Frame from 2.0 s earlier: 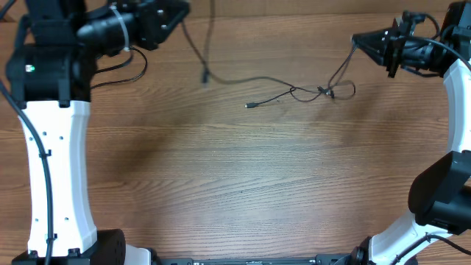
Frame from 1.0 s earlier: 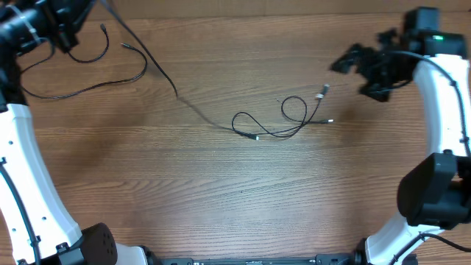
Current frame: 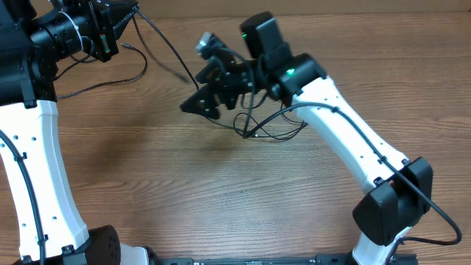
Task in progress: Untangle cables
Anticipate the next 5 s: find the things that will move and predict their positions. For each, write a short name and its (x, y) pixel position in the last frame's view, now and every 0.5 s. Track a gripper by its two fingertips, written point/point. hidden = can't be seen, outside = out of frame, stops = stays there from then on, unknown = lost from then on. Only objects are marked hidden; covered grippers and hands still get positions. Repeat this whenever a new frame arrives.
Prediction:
thick black USB cable: (175, 65) (180, 74) (178, 80) (196, 100) (210, 104) (202, 108) (190, 112) (183, 99) (176, 85) (137, 115) (84, 135)
robot's left gripper: (135, 5)/(135, 5) (136, 8)/(136, 8) (107, 49)/(107, 45) (123, 53)/(127, 38) (151, 60)/(152, 40) (182, 55)/(182, 29) (185, 46)/(184, 41) (177, 43)/(177, 43) (159, 29)/(159, 29) (117, 60)/(117, 60) (29, 98)/(29, 97)
robot's right gripper: (184, 106)/(197, 80) (188, 90)/(188, 89) (192, 78)/(192, 78) (195, 46)/(195, 46) (196, 52)/(196, 52) (176, 71)/(176, 71) (176, 70)/(176, 70) (193, 57)/(194, 62) (270, 41)/(288, 67) (289, 55)/(315, 78) (307, 59)/(337, 80)

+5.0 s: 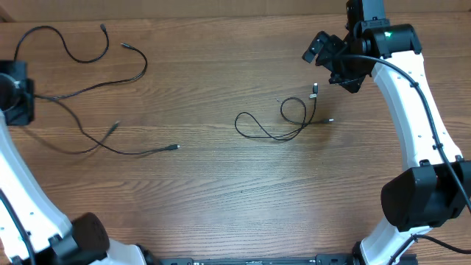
thick black USB cable: (84, 135) (66, 146) (65, 147) (65, 148) (68, 146) (70, 144) stops
robot's left gripper: (29, 98)/(29, 97) outside outside outside outside/(12, 124) (83, 147)/(106, 120) (142, 131)/(174, 117) (120, 134)/(155, 123) (132, 135)/(156, 142) (140, 136)/(146, 140) (128, 136)/(130, 137)

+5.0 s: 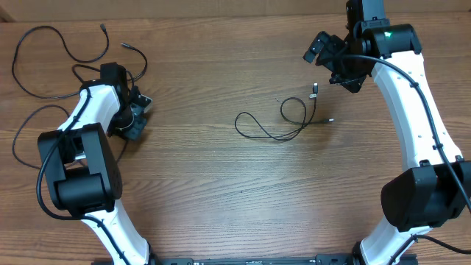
thin black cable with white tag: (286, 122) (286, 122) (286, 122) (286, 122) (286, 122) (286, 122) (286, 122) (286, 124) (273, 122) (250, 118) (239, 116)
robot's left gripper: (128, 136)/(130, 137) (112, 127)/(143, 135) (168, 91)/(189, 80) (206, 117)/(237, 111) (174, 124)/(204, 107) (166, 128)/(196, 108) (167, 126)/(196, 106) (166, 126)/(196, 106) (202, 120)/(224, 94) (217, 114)/(231, 81) (218, 111)/(229, 78)
robot's right gripper: (308, 59)/(338, 80) (308, 59)/(339, 80) (308, 59)/(339, 80) (303, 68)/(335, 86) (250, 127)/(281, 121) (246, 120)/(267, 113) (255, 131)/(263, 129) (259, 128)/(259, 128) (242, 113)/(242, 113) (239, 101)/(239, 101) (228, 99)/(228, 99)

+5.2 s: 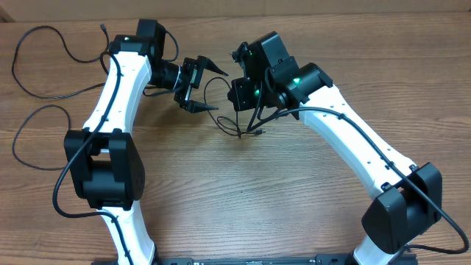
thin black cable with white tag: (238, 116) (237, 116) (234, 117) (234, 117) (234, 117) (233, 118) (231, 119) (203, 99) (178, 92) (150, 135) (81, 175)
robot's left gripper: (217, 106)/(226, 75) (214, 99)/(219, 70) (213, 93)/(216, 77) (214, 92)/(216, 77) (215, 88)/(216, 79) (216, 84)/(216, 84) (213, 84)/(213, 84) (195, 27)/(195, 26) (172, 24)/(172, 24) (106, 105)/(106, 105) (49, 145)/(49, 145)
robot's right gripper: (233, 97)/(233, 97) (228, 99)/(228, 99) (224, 100)/(224, 100) (224, 100)/(224, 100) (224, 101)/(224, 101) (225, 101)/(225, 101) (231, 101)/(266, 100) (304, 79)/(336, 92) (318, 82)/(350, 98) stops

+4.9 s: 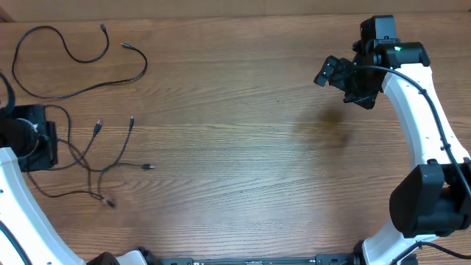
thin black cable with white tag: (81, 173) (80, 185) (76, 197) (69, 209) (65, 213) (61, 217) (56, 220) stops
robot's left gripper: (56, 141)/(56, 141) (40, 176)/(40, 176) (7, 198)/(7, 198) outside (39, 177)/(52, 146) (87, 188)/(103, 163) (78, 201)/(95, 176) (87, 187)/(109, 160) (135, 133)/(170, 125) (141, 138)/(177, 132) (145, 139)/(179, 131)
robot's right gripper: (318, 82)/(350, 98) (318, 82)/(350, 98) (318, 81)/(350, 97) (318, 83)/(350, 99) (318, 82)/(350, 98) (318, 81)/(350, 97) (318, 81)/(350, 97) (317, 81)/(348, 97) (312, 86)/(343, 103) (335, 100)/(375, 115) (376, 155)/(421, 167)

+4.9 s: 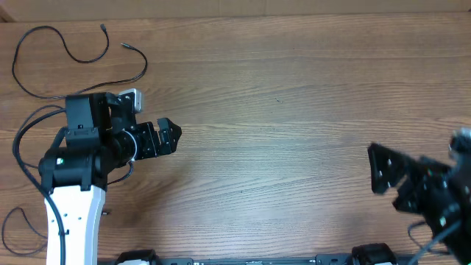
robot's left gripper: (144, 138)/(179, 131) (154, 146)/(186, 137) (131, 174)/(173, 177) (120, 191)/(164, 192) (125, 208)/(168, 207) stops
robot's right gripper: (374, 148)/(419, 159) (375, 157)/(420, 169) (378, 153)/(423, 165) (379, 148)/(425, 160) (379, 148)/(425, 161) (381, 149)/(428, 162) (351, 135)/(394, 136) (341, 143)/(381, 139) (341, 146)/(381, 143) stops

